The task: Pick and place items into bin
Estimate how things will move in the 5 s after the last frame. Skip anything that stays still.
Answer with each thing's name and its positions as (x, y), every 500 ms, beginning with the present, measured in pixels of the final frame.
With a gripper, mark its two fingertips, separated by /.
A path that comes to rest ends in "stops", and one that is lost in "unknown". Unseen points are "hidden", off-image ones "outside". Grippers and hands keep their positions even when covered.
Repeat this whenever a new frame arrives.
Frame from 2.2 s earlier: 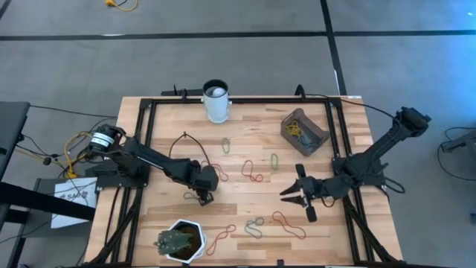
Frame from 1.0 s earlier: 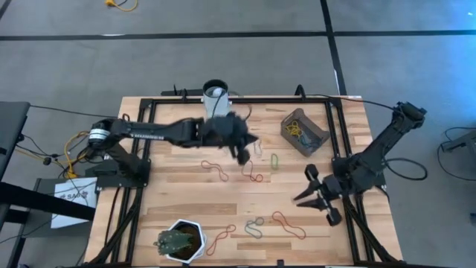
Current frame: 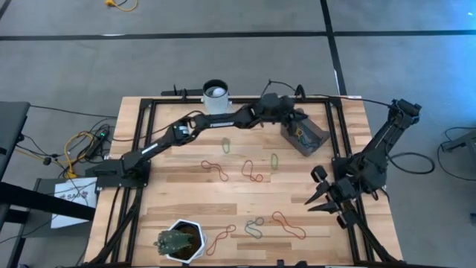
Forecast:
dark green rubber band: (306, 131) (305, 134) (304, 137) stops
robot's left gripper: (307, 116)/(307, 116) (301, 119)/(301, 119) (300, 118)/(302, 122) (295, 126)/(297, 130) (305, 105)/(305, 110) (240, 101)/(242, 108) (208, 117)/(210, 125) (197, 154)/(199, 163) (212, 182)/(211, 191) (211, 188)/(209, 196) (210, 188)/(209, 196)
robot's right gripper: (309, 210)/(306, 205) (306, 212)/(304, 207) (306, 212)/(304, 207) (306, 212)/(304, 207) (306, 213)/(303, 208) (296, 195)/(295, 190) (266, 201)/(265, 197) (250, 223)/(249, 219) (249, 225)/(249, 221) (252, 224)/(251, 220) (247, 214)/(247, 210)

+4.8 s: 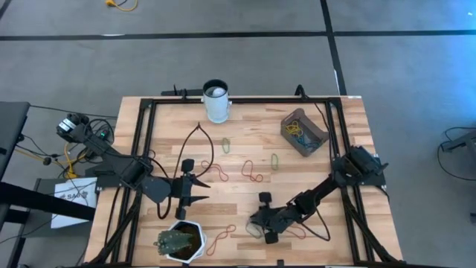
dark green rubber band: (254, 227) (250, 222) (267, 190) (286, 161) (313, 138) hidden hidden hidden (307, 138) stops
robot's right gripper: (251, 219)/(250, 215) (245, 211)/(244, 207) (245, 214)/(245, 214) (289, 146)/(289, 146) (314, 125)/(314, 125) (317, 123)/(317, 123) (308, 124)/(310, 124) (286, 124)/(289, 122) (274, 164)/(275, 160) (272, 170)/(273, 167) (272, 168)/(273, 167)

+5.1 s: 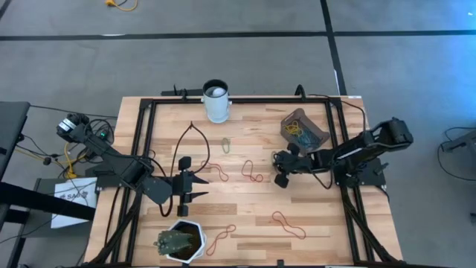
light green rubber band: (274, 159) hidden hidden hidden hidden hidden hidden hidden hidden (295, 127) (295, 127)
robot's left gripper: (209, 184)/(208, 192) (209, 184)/(208, 192) (209, 184)/(208, 192) (208, 184)/(208, 192) (208, 184)/(208, 192) (208, 184)/(208, 192) (208, 184)/(208, 192) (208, 177)/(209, 185) (215, 138)/(219, 143) (228, 146)/(231, 150) (225, 147)/(228, 150)
robot's right gripper: (273, 165)/(273, 165) (288, 125)/(288, 125) (298, 120)/(298, 120) (296, 122)/(296, 122) (293, 122)/(294, 121) (291, 125)/(293, 123) (292, 122)/(295, 120) (270, 129)/(271, 126) (267, 144)/(267, 139) (285, 195)/(282, 191) (287, 212)/(284, 207)

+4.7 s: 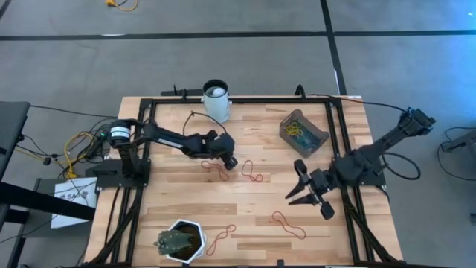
light green rubber band: hidden hidden hidden hidden (261, 141) (274, 123) (293, 119) (293, 123) stops
robot's left gripper: (229, 147)/(232, 151) (226, 149)/(228, 152) (227, 154)/(229, 157) (228, 152)/(228, 152) (258, 144)/(258, 144) (274, 119)/(274, 119) (296, 116)/(296, 116) (292, 123)/(292, 123) (288, 126)/(288, 126) (299, 119)/(300, 122) (255, 101)/(255, 103)
robot's right gripper: (289, 203)/(286, 198) (283, 216)/(281, 212) (279, 224)/(277, 220) (277, 225)/(275, 221) (278, 227)/(276, 222) (292, 232)/(290, 227) (301, 229)/(300, 224) (301, 225)/(301, 220) (301, 224)/(301, 219) (290, 209)/(291, 205) (280, 195)/(281, 191)

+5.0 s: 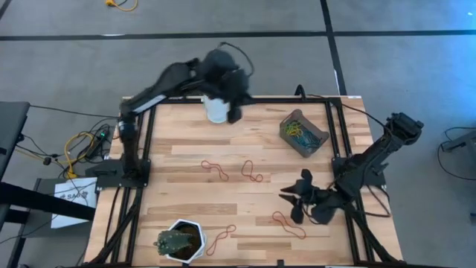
red rubber band: (251, 172) (251, 172) (251, 172) (251, 172) (250, 172) (248, 173) (260, 167) (281, 157) (302, 147) (308, 144) (305, 139)
robot's left gripper: (255, 101)/(255, 103) (201, 115)/(201, 116) (196, 144)/(197, 145) (196, 162)/(196, 163) (205, 172)/(205, 174) stops
robot's right gripper: (280, 195)/(281, 191) (257, 185)/(258, 181) (252, 178)/(253, 175) (252, 180)/(253, 176) (253, 177)/(254, 174) (250, 178)/(251, 174) (253, 179)/(253, 179) (294, 143)/(294, 143) (316, 131)/(316, 131) (314, 140)/(314, 140) (317, 135)/(317, 135)

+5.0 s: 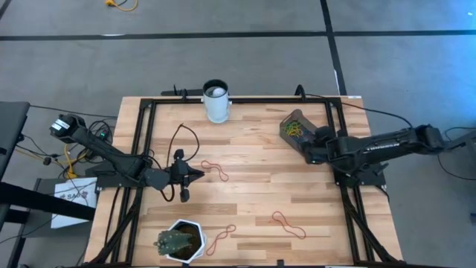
robot's left gripper: (205, 173)/(205, 174) (204, 173)/(204, 174) (204, 173)/(204, 174) (205, 174)/(205, 175) (208, 169)/(208, 170) (214, 167)/(215, 168) (215, 166)/(216, 169) (214, 168)/(214, 169) (222, 165)/(222, 165) (211, 163)/(212, 165) (214, 161)/(216, 167)
robot's right gripper: (317, 135)/(317, 135) (315, 132)/(315, 132) (310, 131)/(315, 129) (275, 145)/(277, 141) (252, 169)/(253, 165) stops

